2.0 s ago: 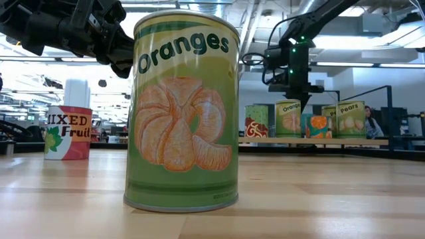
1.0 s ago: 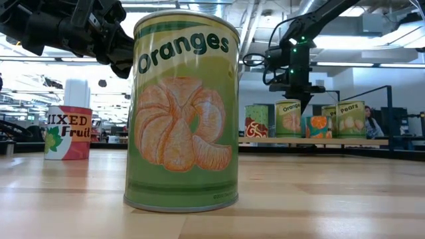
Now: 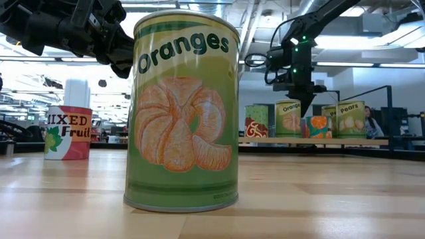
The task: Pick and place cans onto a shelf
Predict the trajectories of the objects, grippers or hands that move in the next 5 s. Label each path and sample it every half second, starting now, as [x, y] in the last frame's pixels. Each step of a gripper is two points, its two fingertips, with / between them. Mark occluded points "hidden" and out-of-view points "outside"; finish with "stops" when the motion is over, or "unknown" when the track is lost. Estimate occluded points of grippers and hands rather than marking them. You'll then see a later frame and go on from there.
green Oranges can: [183, 111] [183, 111] [183, 111] [183, 111] [183, 111] [183, 111] [183, 111] [178, 112] [196, 118] [232, 92] [267, 42]
robot's left gripper: [156, 57]/[156, 57] [156, 57]/[156, 57] [156, 58]/[156, 57] [156, 59]/[156, 58] [156, 58]/[156, 58] [154, 63]/[154, 63] [153, 65]/[153, 65] [154, 65]/[154, 65] [153, 67]/[153, 67] [153, 65]/[153, 65] [158, 57]/[158, 57]
robot's right gripper: [300, 117]/[303, 117] [302, 75]/[302, 75] [287, 32]/[287, 33] outside/[269, 2] outside/[245, 4] outside outside/[221, 12] [241, 34]/[219, 43] [225, 57]/[223, 58] [231, 30]/[231, 30] [265, 12]/[265, 12]

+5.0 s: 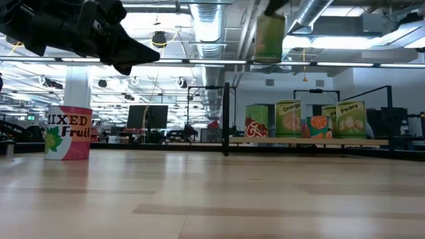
green Oranges can: [270, 39] [278, 82] [274, 110] [275, 114] [275, 117] [275, 117] [275, 117] [274, 117] [273, 117] [269, 119] [266, 120]
robot's right gripper: [266, 15]/[266, 15] [269, 65]/[269, 65] [264, 95]/[265, 95] [264, 100]/[265, 100] [266, 102]/[266, 102] stops

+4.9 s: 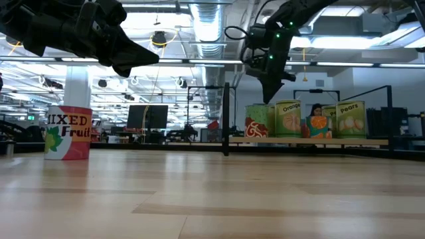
robot's left gripper: [157, 60]/[157, 59] [157, 60]/[157, 59] [157, 60]/[157, 59] [157, 59]/[157, 59] [157, 59]/[157, 59] [157, 59]/[157, 59] [157, 59]/[157, 59] [154, 67]/[154, 67] [157, 60]/[157, 60] [103, 89]/[101, 87] [73, 94]/[67, 90]
robot's right gripper: [265, 102]/[265, 102] [269, 109]/[269, 109] [270, 110]/[270, 110] [272, 111]/[272, 111] [273, 112]/[274, 112] [273, 109]/[273, 109] [266, 104]/[269, 103] [267, 82]/[268, 82] [266, 44]/[266, 44] [259, 55]/[259, 55] [255, 57]/[255, 57]

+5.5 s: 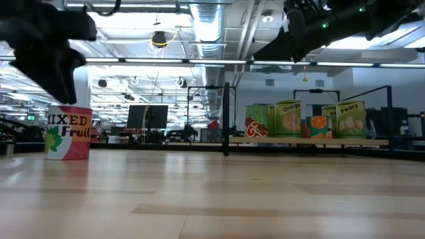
pink Mixed Fruit can: [68, 133] [74, 133] [146, 105] [199, 111] [222, 129] [229, 134] [228, 137] [228, 137] [228, 137] [229, 135] [246, 102]
robot's left gripper: [72, 102]/[64, 102] [75, 117]/[70, 119] [135, 83]/[135, 83] [192, 90]/[192, 90] [222, 113]/[222, 113] [225, 116]/[225, 116] [228, 91]/[228, 91] [192, 66]/[192, 65] [171, 59]/[170, 58] stops
robot's right gripper: [255, 56]/[255, 56] [255, 56]/[255, 56] [256, 58]/[256, 58] [260, 45]/[260, 45] [264, 44]/[264, 45] [264, 45]/[264, 46] [265, 48]/[265, 48] [245, 68]/[245, 69] [232, 110]/[231, 108] [229, 122]/[228, 121] [250, 75]/[250, 75]

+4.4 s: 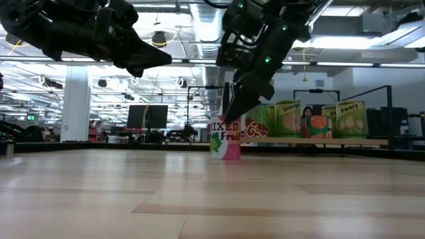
pink Mixed Fruit can: [225, 137] [242, 116] [255, 65] [251, 91] [250, 109] [250, 119] [250, 121] stops
robot's right gripper: [229, 123]/[228, 121] [247, 97]/[247, 97] [257, 47]/[257, 47] [244, 77]/[244, 77] [243, 101]/[243, 101] [244, 108]/[244, 108] [243, 107]/[243, 107] [243, 109]/[244, 110] [241, 109]/[245, 110] [247, 98]/[248, 98] [252, 71]/[252, 71]

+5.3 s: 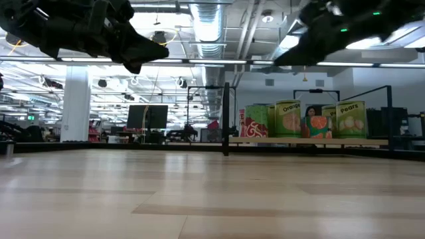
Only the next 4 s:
robot's left gripper: [168, 54]/[167, 53] [145, 43]/[144, 42] [133, 39]/[132, 37] [123, 43]/[121, 42] [112, 41]/[111, 39] [116, 48]/[115, 47] [115, 64]/[115, 63] stops
robot's right gripper: [273, 62]/[273, 62] [305, 57]/[305, 58] [326, 51]/[326, 51] [330, 61]/[330, 61] [328, 64]/[328, 64] [327, 67]/[326, 68] stops

